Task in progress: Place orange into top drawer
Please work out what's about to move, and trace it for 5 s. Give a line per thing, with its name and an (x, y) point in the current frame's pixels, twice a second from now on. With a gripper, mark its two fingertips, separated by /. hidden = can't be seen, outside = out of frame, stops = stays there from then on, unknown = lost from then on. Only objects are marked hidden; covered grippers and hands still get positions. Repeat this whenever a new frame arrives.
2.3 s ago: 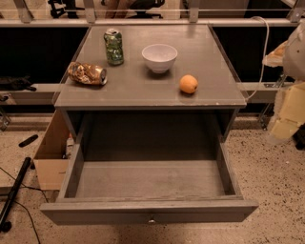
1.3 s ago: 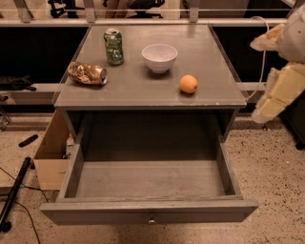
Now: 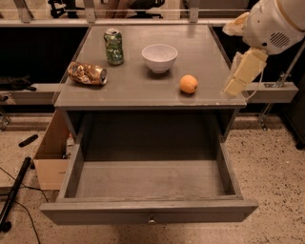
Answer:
robot gripper: (224, 30)/(225, 96) (218, 30)/(216, 86) (208, 31)/(205, 81) (200, 36)/(198, 80) (202, 42)/(202, 87) (198, 52)/(201, 94) (191, 56)/(192, 96) (187, 61)/(188, 94) (183, 71)/(183, 88) stops

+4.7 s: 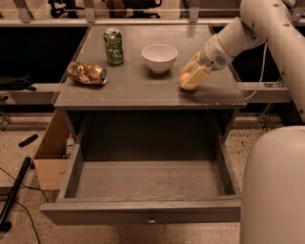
orange: (189, 81) (190, 79) (195, 73) (218, 66) (228, 52) (218, 46) (184, 80) (180, 81) (166, 86) (173, 113) (180, 141)
robot gripper: (183, 71)/(183, 87) (184, 69)/(185, 84) (189, 63)/(189, 76) (212, 54)/(210, 70) (222, 35)/(218, 60) (210, 22)/(205, 62) (168, 47)/(165, 107) (165, 51)/(162, 107) (153, 61)/(152, 106) (162, 91)/(160, 131) (170, 122)/(168, 155)

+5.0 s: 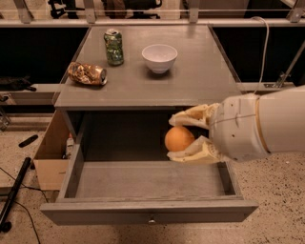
orange: (180, 141) (177, 143) (174, 145) (171, 147) (166, 150) (172, 148) (177, 147) (175, 153) (174, 162) (172, 159) (169, 157)
robot gripper: (170, 122)/(168, 155) (168, 125)/(166, 157) (165, 128)/(165, 158) (163, 132)/(162, 159) (158, 136)/(159, 161) (165, 136)/(165, 158) (171, 136)/(171, 155) (169, 142)/(170, 161) (168, 152)/(169, 170) (166, 150)/(167, 167) (164, 148)/(164, 163)

